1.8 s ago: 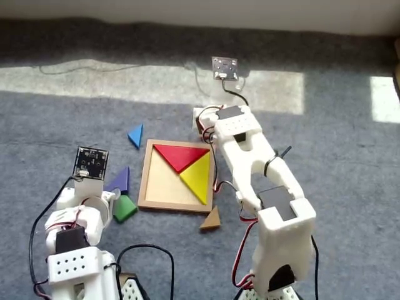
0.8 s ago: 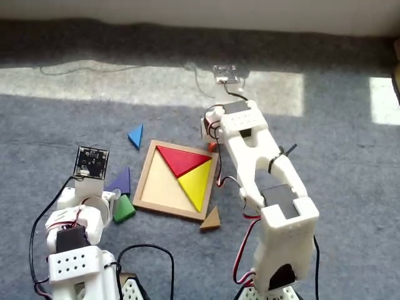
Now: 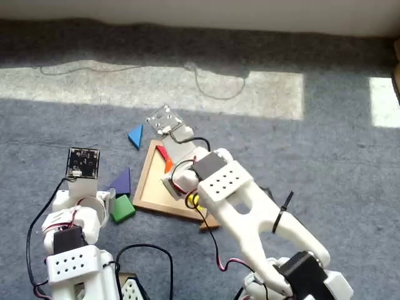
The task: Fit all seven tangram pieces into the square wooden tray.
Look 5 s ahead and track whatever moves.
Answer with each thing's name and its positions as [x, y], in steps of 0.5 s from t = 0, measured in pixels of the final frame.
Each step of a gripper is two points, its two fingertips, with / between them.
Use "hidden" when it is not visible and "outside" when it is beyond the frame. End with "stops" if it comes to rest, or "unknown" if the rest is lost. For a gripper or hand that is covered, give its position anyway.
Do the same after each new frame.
orange parallelogram: [177, 169] [173, 189] [174, 198] [178, 200] stops
small brown triangle: [211, 220] [211, 220] [211, 220] [211, 220] [211, 220] [211, 220] [211, 220] [211, 220] [211, 220] hidden [205, 226]
right gripper: [173, 180]/[186, 169] [169, 196]/[181, 183] [170, 202]/[182, 189] [173, 203]/[186, 189] [171, 207]/[187, 191] [184, 212]/[199, 197] [207, 195]/[229, 183] [200, 224]/[224, 211] [201, 227]/[224, 215] [201, 230]/[219, 220] [199, 226]/[214, 219]

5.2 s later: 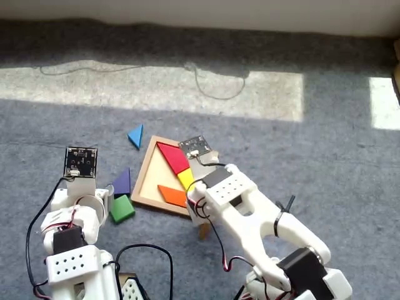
small brown triangle: [205, 226] [214, 224] hidden hidden [171, 182] stops
green square: [122, 209] [122, 209] [122, 209] [122, 209] [122, 209] [122, 209] [122, 209] [122, 209] [123, 210] [128, 207] [134, 192]
left gripper: [88, 201]/[95, 202] [88, 201]/[95, 202] [88, 201]/[95, 202] [88, 201]/[95, 202] [88, 201]/[95, 202] [81, 200]/[89, 200] [82, 197]/[103, 201] [98, 197]/[127, 211] [114, 201]/[134, 223] [120, 197]/[134, 217] [126, 183]/[140, 203]
right gripper: [199, 225]/[212, 218] [206, 220]/[218, 212] [189, 208]/[199, 197] [167, 192]/[176, 180] [168, 185]/[180, 172] [188, 182]/[202, 169] [233, 194]/[248, 185] [268, 212]/[284, 208] [272, 217]/[283, 215] [276, 214]/[284, 212] [276, 214]/[284, 212]

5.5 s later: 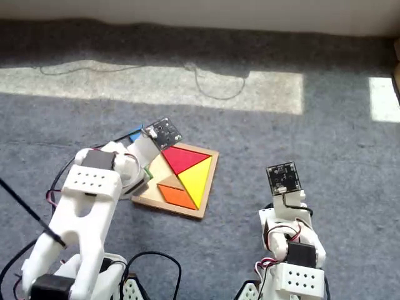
green square: [140, 177] [151, 168] [159, 172] [161, 172] [163, 172] [164, 172] [164, 172] [164, 172] [164, 172] hidden hidden
small blue triangle: [136, 136] hidden hidden hidden hidden hidden hidden [133, 141] [144, 154] [159, 174] hidden
left gripper: [133, 169]/[146, 188] [144, 157]/[156, 177] [151, 156]/[164, 173] [141, 148]/[159, 162] [132, 139]/[155, 151] [128, 137]/[149, 146] [127, 135]/[143, 144] [127, 137]/[141, 144] [138, 150]/[153, 159] [154, 168]/[173, 179] [161, 178]/[178, 189]

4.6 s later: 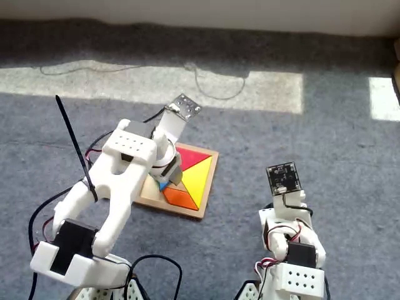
small blue triangle: [162, 179] hidden [163, 167] [160, 163] [158, 160] [155, 160] [158, 158] stops
left gripper: [157, 172]/[177, 184] [162, 179]/[179, 191] [159, 166]/[176, 176] [156, 162]/[172, 171] [153, 159]/[169, 167] [151, 157]/[169, 166] [154, 156]/[167, 164] [154, 154]/[168, 162] [153, 155]/[168, 162] [151, 156]/[168, 161] [154, 156]/[173, 164]

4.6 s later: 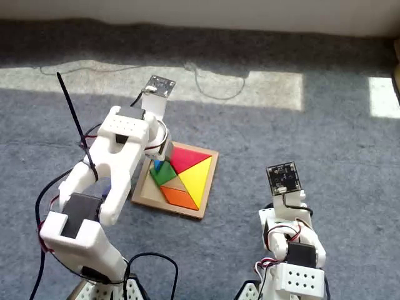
small blue triangle: [159, 159] [159, 158] [159, 161] [156, 169] [156, 171] [157, 170] [158, 166] [158, 158] [156, 157] [156, 157] hidden
left gripper: [151, 156]/[168, 161] [155, 157]/[174, 165] [158, 155]/[175, 163] [157, 155]/[171, 163] [152, 164]/[166, 178] [147, 170]/[156, 188] [148, 165]/[156, 184] [148, 157]/[157, 175] [149, 154]/[163, 171] [150, 152]/[166, 166] [150, 148]/[164, 159]

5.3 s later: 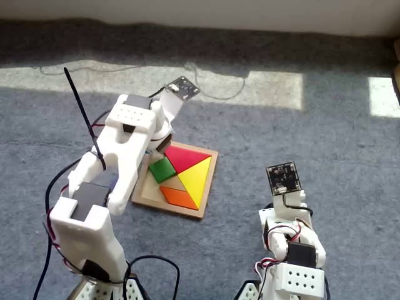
purple triangle: [121, 184] [121, 184] [121, 184] [121, 184] [121, 184] [121, 184] [121, 184] [117, 186] [77, 214] [21, 257] hidden
left gripper: [149, 146]/[162, 155] [149, 147]/[164, 157] [145, 147]/[156, 154] [152, 154]/[164, 161] [144, 154]/[159, 165] [135, 151]/[152, 160] [111, 166]/[130, 179] [109, 176]/[130, 189] [108, 179]/[125, 190] [82, 185]/[101, 191] [45, 200]/[76, 205]

